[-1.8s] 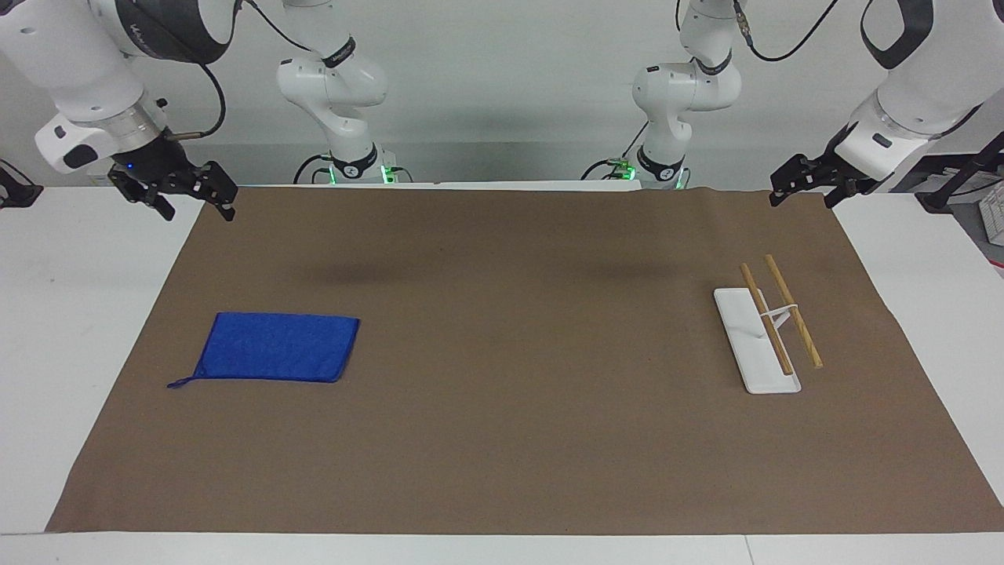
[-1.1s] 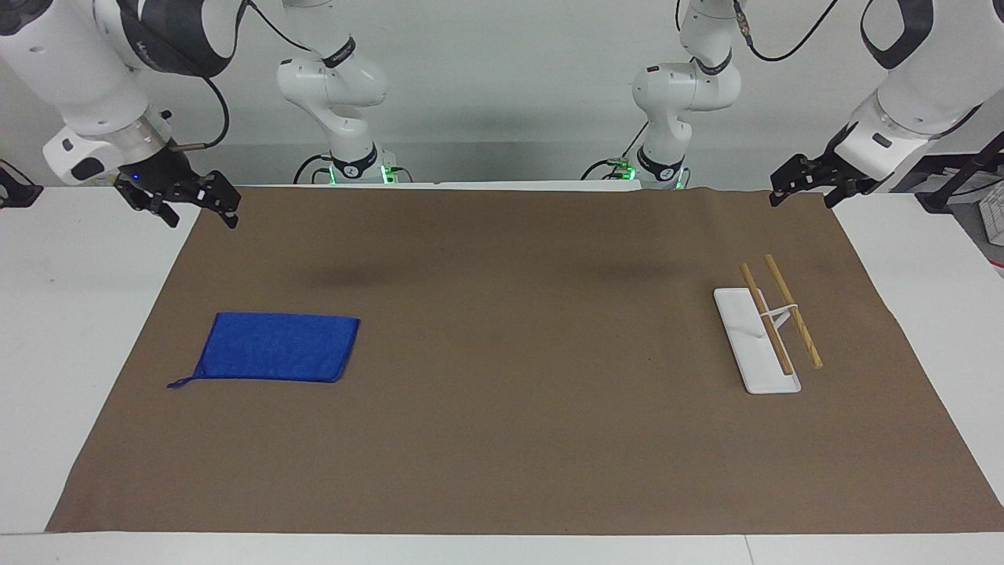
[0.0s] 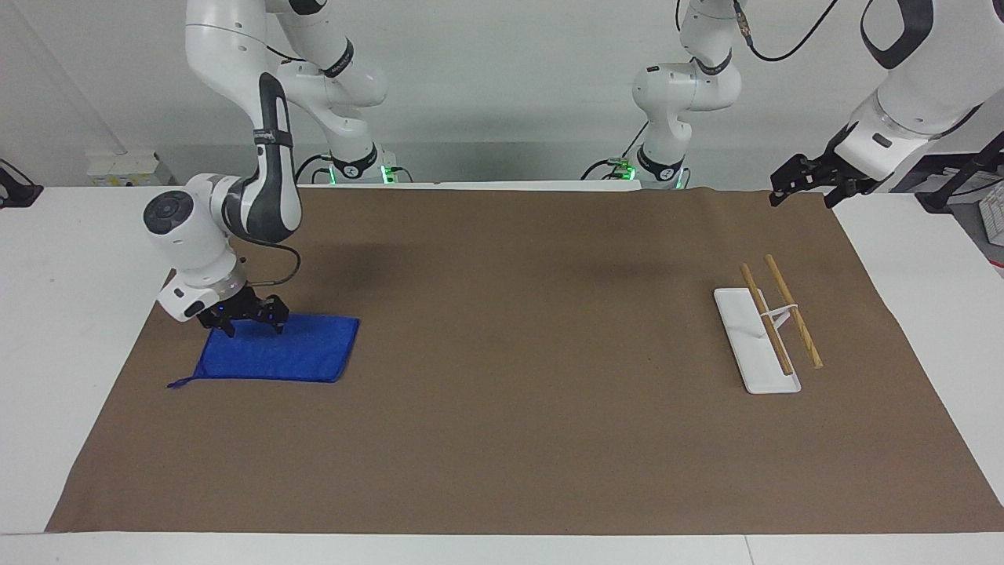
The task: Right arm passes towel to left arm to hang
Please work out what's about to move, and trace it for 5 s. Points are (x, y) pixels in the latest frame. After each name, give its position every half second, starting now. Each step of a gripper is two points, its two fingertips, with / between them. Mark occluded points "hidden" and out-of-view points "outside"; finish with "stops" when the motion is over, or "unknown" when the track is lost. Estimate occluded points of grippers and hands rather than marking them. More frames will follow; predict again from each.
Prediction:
blue towel: (278, 347) (278, 347) (275, 348) (282, 347) (303, 342) (384, 318) (501, 280) (591, 252) (649, 233) (663, 226) (664, 226)
robot's left gripper: (777, 201)/(828, 201) (777, 201)/(828, 201) (777, 201)/(828, 201) (777, 201)/(828, 201) (777, 201)/(828, 201) (777, 201)/(828, 201) (774, 208)/(822, 203) (741, 252)/(752, 227) (724, 258)/(716, 223) (711, 248)/(703, 211) (699, 246)/(691, 208)
robot's right gripper: (236, 334)/(281, 331) (238, 342)/(281, 339) (248, 345)/(275, 343) (264, 344)/(266, 343) (282, 334)/(284, 334) (377, 299)/(379, 300) (507, 261)/(509, 262) (609, 241)/(610, 242) (658, 210)/(660, 211) (666, 208)/(667, 208) (667, 208)/(668, 209)

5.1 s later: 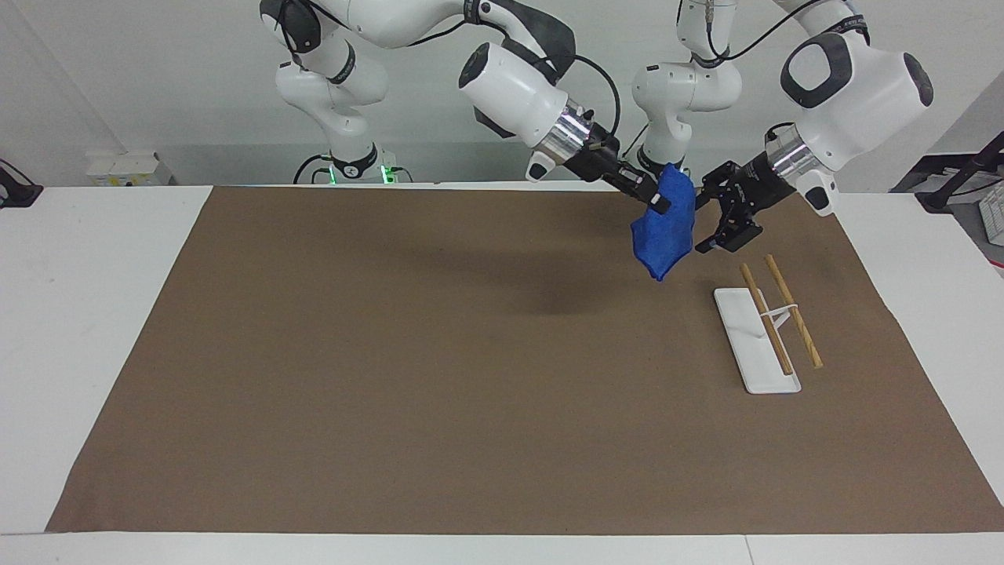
blue towel: (664, 226) (667, 229) (662, 225) (662, 222) (663, 224) (672, 263) (680, 292) (708, 304) (742, 308) (767, 314) (790, 317)
robot's left gripper: (701, 249)/(691, 211) (709, 261)/(698, 237) (691, 247)/(686, 228) (683, 233)/(683, 232) (688, 236)/(688, 235) (692, 240)/(692, 238) (719, 257)/(719, 256) (750, 265)/(751, 265) (780, 279)/(781, 279) (825, 287)/(826, 287) (861, 289)/(863, 288)
robot's right gripper: (667, 208)/(668, 209) (667, 208)/(668, 209) (667, 208)/(668, 209) (667, 208)/(668, 208) (667, 208)/(668, 208) (656, 204)/(675, 209) (636, 217)/(669, 216) (533, 267)/(575, 264) (371, 301)/(419, 296) (258, 304)/(309, 302) (226, 272)/(278, 274)

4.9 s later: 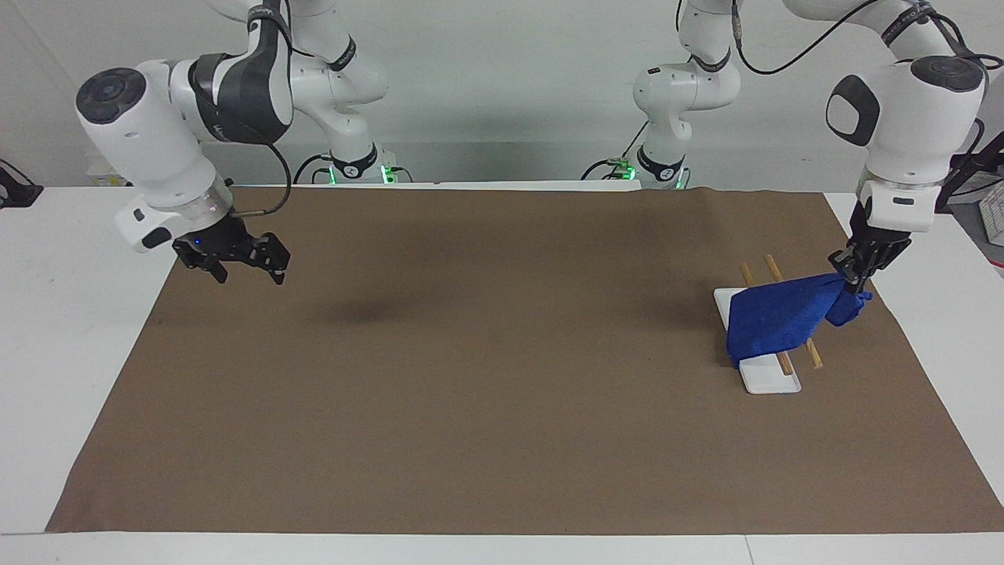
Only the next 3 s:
robot's left gripper: (856, 289)/(857, 288) (883, 300)/(885, 300) (870, 306)/(878, 302) (865, 296)/(905, 276) (820, 246)/(863, 229) (773, 210)/(822, 200) (771, 205)/(821, 199)
robot's right gripper: (227, 277)/(280, 278) (223, 270)/(275, 273) (222, 269)/(275, 272) (221, 267)/(274, 270) (221, 267)/(274, 270) (211, 265)/(262, 269) (212, 265)/(264, 269)

